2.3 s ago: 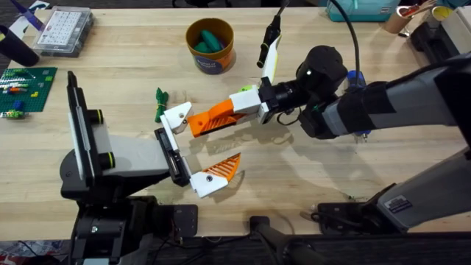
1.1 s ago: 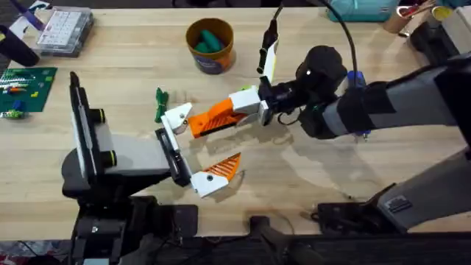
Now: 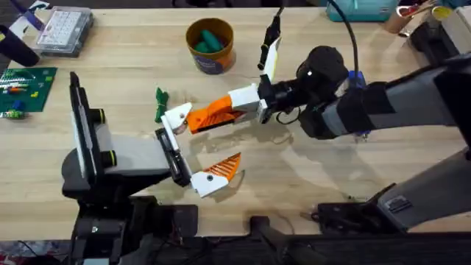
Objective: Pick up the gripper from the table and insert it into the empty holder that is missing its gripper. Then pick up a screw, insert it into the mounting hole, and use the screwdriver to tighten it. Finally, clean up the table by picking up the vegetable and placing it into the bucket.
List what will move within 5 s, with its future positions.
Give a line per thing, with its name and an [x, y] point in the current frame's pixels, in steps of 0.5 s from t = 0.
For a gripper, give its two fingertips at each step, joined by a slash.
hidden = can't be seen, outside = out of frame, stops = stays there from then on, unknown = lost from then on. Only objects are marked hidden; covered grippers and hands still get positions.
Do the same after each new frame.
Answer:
orange gripper finger: [208, 119] [204, 120] [201, 119] [200, 118] [198, 116] [197, 115] [196, 115] [195, 115] [197, 117] [199, 119] [201, 121]
robot's right gripper: [211, 114]/[211, 114] [203, 116]/[203, 116] [199, 111]/[199, 111] [197, 109]/[197, 109] [198, 110]/[198, 110] [195, 109]/[195, 109] [192, 109]/[192, 109] [192, 109]/[192, 109] [181, 106]/[191, 119] [185, 101]/[194, 115] [209, 89]/[211, 103]

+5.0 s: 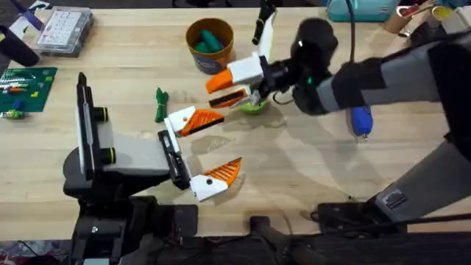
robot's right gripper: [209, 89]/[211, 103] [214, 105]/[216, 121] [212, 106]/[215, 123] [211, 109]/[214, 123] [209, 109]/[212, 122] [211, 116]/[211, 117] [211, 116]/[211, 116] [210, 115]/[210, 115] [206, 114]/[206, 114] stops

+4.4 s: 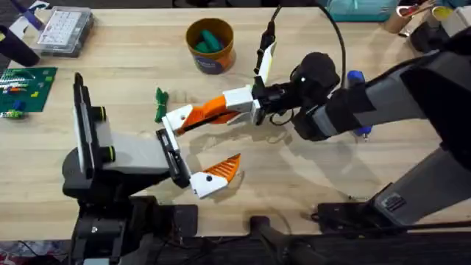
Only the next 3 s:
robot's right gripper: [205, 114]/[205, 114] [205, 114]/[205, 114] [201, 108]/[205, 123] [200, 105]/[205, 125] [220, 83]/[222, 106] [234, 23]/[235, 48] [248, 4]/[257, 27]

